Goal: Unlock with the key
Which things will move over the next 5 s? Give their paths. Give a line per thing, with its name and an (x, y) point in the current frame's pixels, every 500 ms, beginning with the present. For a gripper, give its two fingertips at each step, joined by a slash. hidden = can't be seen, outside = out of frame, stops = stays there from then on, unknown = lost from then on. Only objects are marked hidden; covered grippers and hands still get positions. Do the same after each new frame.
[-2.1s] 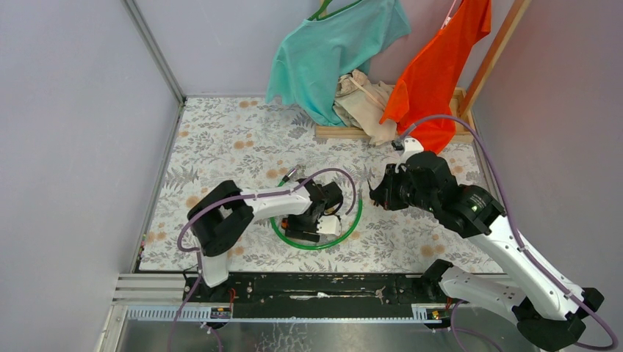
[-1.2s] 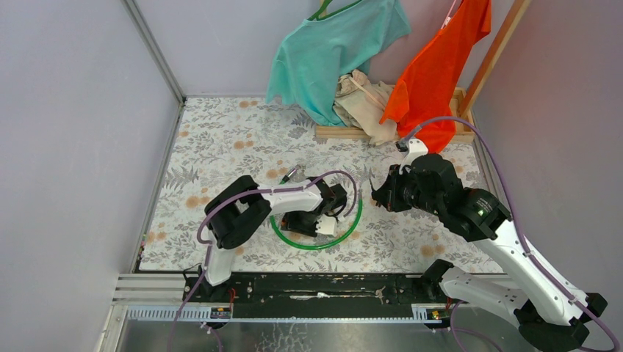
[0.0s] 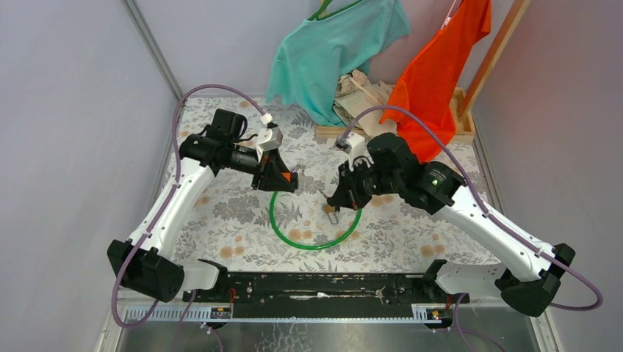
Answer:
orange padlock: (287, 178) (291, 196) (293, 206) (293, 207) (293, 208) (293, 208) stops
keys with black heads: (327, 198) (322, 202) (320, 218) (318, 220) stops
robot's left gripper: (296, 183)/(296, 188) (301, 200)/(299, 205) (303, 213)/(300, 218) (303, 215)/(300, 220) (303, 215)/(300, 221) stops
robot's right gripper: (331, 201)/(331, 201) (324, 201)/(324, 201) (327, 222)/(327, 222) (323, 221)/(323, 221) stops

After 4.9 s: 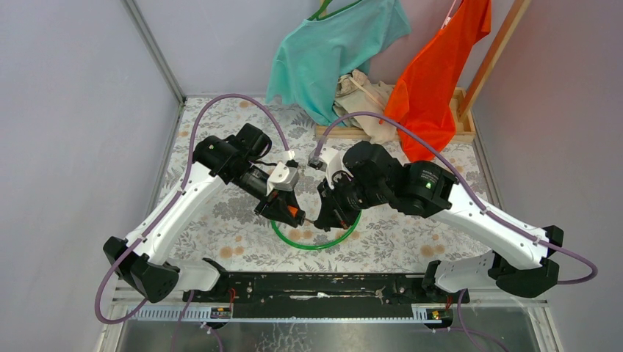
orange padlock: (294, 213) (294, 213) (294, 213) (294, 213) (294, 213) (294, 213) (293, 212) (292, 211) (290, 207) (290, 202) (293, 197)
keys with black heads: (314, 223) (316, 225) (317, 225) (315, 224) (314, 223) (313, 224) (312, 223) (308, 221) (307, 216) (308, 209) (311, 203)
robot's left gripper: (302, 219)/(299, 225) (302, 219)/(299, 225) (302, 219)/(299, 225) (302, 219)/(299, 225) (302, 219)/(299, 225) (301, 220)/(299, 225) (301, 220)/(298, 225) (300, 219)/(298, 225) (297, 218)/(295, 224) (296, 208)/(295, 214) (303, 206)/(303, 211)
robot's right gripper: (318, 223)/(318, 223) (321, 225)/(321, 225) (321, 224)/(321, 224) (319, 224)/(319, 224) (318, 222)/(318, 222) (317, 223)/(317, 223) (314, 223)/(314, 223) (308, 219)/(308, 219) (303, 216)/(303, 216) (303, 207)/(306, 205) (316, 205)/(326, 170)

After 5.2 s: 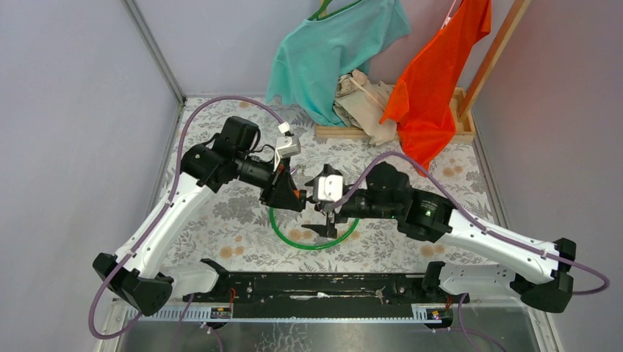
orange padlock: (295, 195) (297, 193) (295, 194) (297, 195) (295, 203) (295, 195) (296, 189) hidden hidden hidden (342, 191)
keys with black heads: (312, 200) (312, 199) (312, 199) (314, 198) hidden hidden (318, 206) (343, 195) (346, 200) (345, 201) (351, 205)
robot's left gripper: (304, 203)/(304, 208) (305, 205)/(305, 208) (305, 202)/(303, 211) (295, 195)/(292, 216) (284, 197)/(284, 208) (285, 196)/(285, 198) (283, 162)/(287, 187) (268, 160)/(282, 188) (260, 156)/(278, 181) (257, 154)/(277, 177) (240, 146)/(265, 163)
robot's right gripper: (302, 224)/(305, 185) (294, 217)/(294, 188) (293, 209)/(293, 188) (299, 205)/(302, 185) (297, 214)/(302, 194) (295, 211)/(303, 193) (297, 187)/(308, 181) (332, 182)/(346, 178) (336, 191)/(349, 187) (331, 192)/(350, 188) (340, 166)/(368, 163)

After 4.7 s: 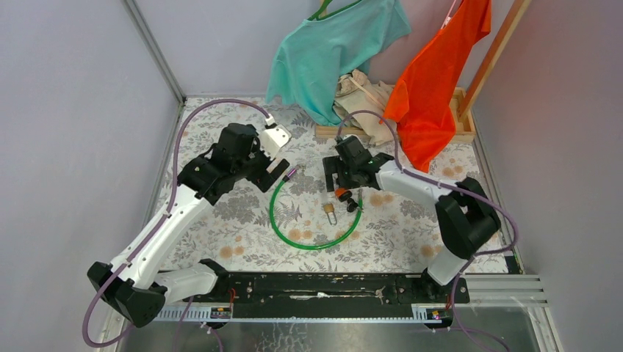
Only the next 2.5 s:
robot's left gripper: (253, 153)/(275, 174) (227, 158)/(252, 169) (229, 174)/(254, 179) (228, 165)/(253, 167) (225, 167)/(250, 168) (221, 165)/(247, 164)
robot's right gripper: (329, 187)/(354, 183) (388, 153)/(418, 160) (431, 182)/(457, 195) (419, 172)/(446, 181) (415, 171)/(442, 177) (413, 170)/(440, 176)

